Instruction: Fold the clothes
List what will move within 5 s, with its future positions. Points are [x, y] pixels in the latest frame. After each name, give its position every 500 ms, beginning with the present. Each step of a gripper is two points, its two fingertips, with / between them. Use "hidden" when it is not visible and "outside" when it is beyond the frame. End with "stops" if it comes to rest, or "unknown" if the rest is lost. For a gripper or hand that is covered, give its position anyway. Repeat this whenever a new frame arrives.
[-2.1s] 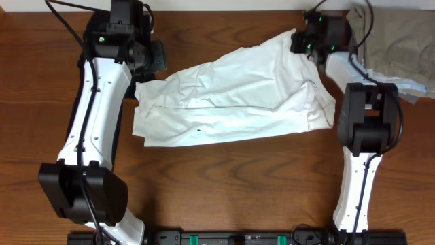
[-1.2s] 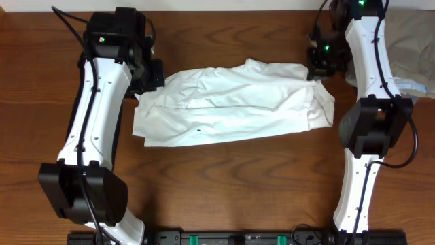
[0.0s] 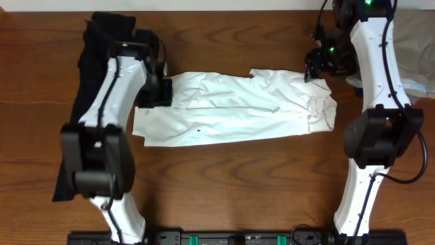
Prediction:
robot's left gripper: [156, 106]/[170, 105] [150, 109]/[164, 109] [152, 91]/[165, 93] [154, 96]/[167, 98] [161, 101]/[161, 101] [154, 89]/[155, 89] [154, 91]/[155, 91] [154, 88]/[155, 88] [154, 83]/[154, 83] stops
robot's right gripper: [306, 80]/[329, 78] [304, 77]/[328, 75] [303, 75]/[328, 72] [303, 75]/[328, 72] [302, 70]/[326, 67] [294, 51]/[317, 47] [281, 68]/[299, 65] [284, 66]/[284, 66] [281, 49]/[290, 48] [246, 74]/[261, 69] [261, 74]/[264, 73]

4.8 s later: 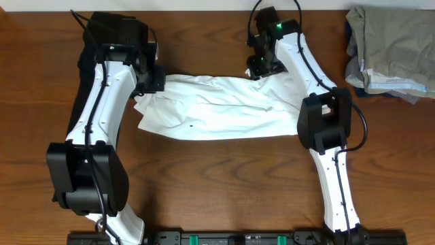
white shirt: [234, 106] [232, 103] [234, 114] [237, 118] stops
robot's left gripper: [153, 85]/[154, 85] [153, 86]/[154, 86] [151, 106]/[151, 106] [153, 121]/[154, 121] [153, 119]/[154, 119] stops
robot's right gripper: [254, 77]/[266, 74] [270, 67]/[271, 67] [275, 98]/[275, 98] [258, 101]/[277, 96] [262, 88]/[268, 86] [278, 68]/[278, 68] [284, 77]/[284, 77] [297, 113]/[298, 113] [285, 112]/[300, 110] [278, 93]/[298, 89] [280, 99]/[293, 92]

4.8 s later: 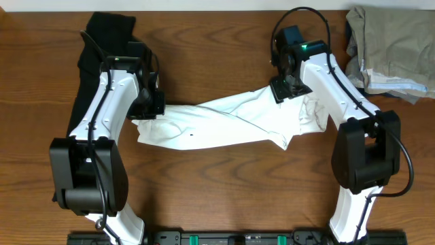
white shirt: [238, 120] [238, 120] [237, 118] [232, 108] [228, 98] [224, 92] [224, 91] [223, 91] [223, 91] [223, 91] [225, 87]
robot's left gripper: [154, 116]/[154, 116] [154, 116]/[154, 116] [154, 116]/[154, 116] [149, 95]/[149, 95] [142, 74]/[143, 74] [139, 54]/[142, 54] [140, 54]/[141, 54] [116, 57]/[138, 57] [125, 65]/[145, 66] [135, 62]/[136, 62] [126, 47]/[126, 47]
robot's right gripper: [279, 98]/[296, 92] [282, 106]/[294, 98] [292, 98]/[292, 98] [291, 60]/[291, 60] [314, 51]/[314, 51] [311, 50]/[311, 50] [314, 49]/[314, 49] [314, 49]/[314, 49] [314, 49]/[314, 49] [315, 49]/[315, 49] [316, 35]/[316, 35]

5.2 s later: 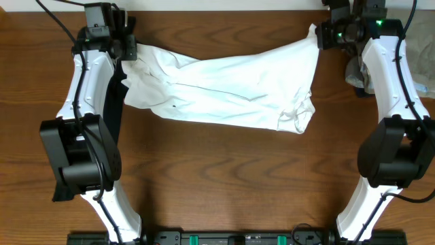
white shirt: [226, 85] [228, 80] [229, 79] [227, 81] [227, 99] [228, 99] [228, 99] [228, 99] [228, 99] [231, 100] [214, 96]
robot's left gripper: [124, 46]/[124, 46] [109, 57]/[110, 57] [101, 64]/[102, 64] [104, 68]/[104, 68] [114, 94]/[115, 94] [111, 104]/[125, 101] [108, 96]/[130, 91] [121, 92]/[141, 88] [132, 100]/[148, 98] [145, 104]/[146, 103] [122, 89]/[123, 89]
robot's right gripper: [316, 29]/[316, 29] [328, 31]/[328, 31] [328, 12]/[328, 12] [314, 23]/[314, 23] [299, 66]/[299, 66] [294, 105]/[305, 102] [295, 105]/[307, 101] [295, 101]/[307, 97] stops

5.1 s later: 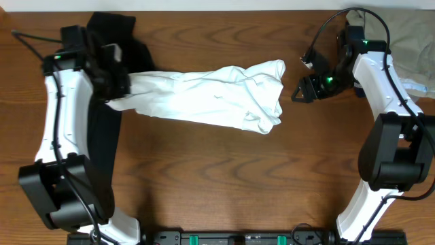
white shirt: [209, 95] [228, 97] [228, 97] [228, 97] [228, 97] [228, 97] [251, 97] [277, 97] [257, 95] [242, 93] [241, 95]
robot's left gripper: [130, 89]/[131, 89] [179, 77]/[180, 77] [200, 80]/[224, 83] [216, 76]/[239, 80] [170, 91]/[200, 95] [136, 93]/[167, 92] [131, 98]/[163, 97] [117, 102]/[149, 99] [117, 100]/[148, 97] [119, 98]/[150, 94] [120, 97]/[151, 93]
robot's right gripper: [293, 98]/[307, 95] [292, 98]/[306, 95] [291, 98]/[305, 94] [290, 97]/[306, 93] [279, 99]/[296, 98] [263, 99]/[276, 99] [301, 100]/[301, 100] [298, 78]/[298, 78] [226, 83]/[226, 83] [209, 90]/[234, 76] [216, 64]/[244, 52]

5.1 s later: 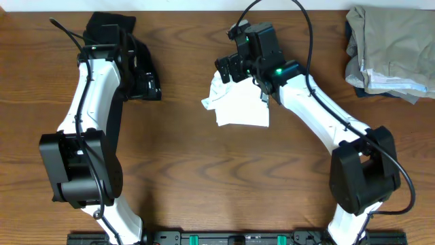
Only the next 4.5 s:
white shirt: [241, 95] [241, 95] [241, 96] [241, 97] [244, 97] [252, 97] [259, 96] stops
robot's left gripper: [120, 97]/[151, 93] [120, 96]/[151, 92] [120, 95]/[151, 92] [120, 95]/[151, 91] [120, 95]/[151, 91] [120, 95]/[151, 91] [120, 94]/[151, 91] [116, 90]/[147, 84] [104, 94]/[134, 85] [104, 94]/[134, 85]
robot's right gripper: [217, 66]/[245, 53] [229, 86]/[257, 78] [231, 91]/[258, 83] [238, 103]/[266, 95] [247, 119]/[254, 117] [265, 117]/[277, 115] [290, 94]/[314, 88] [235, 89]/[256, 75] [231, 106]/[250, 94] [242, 110]/[254, 101]

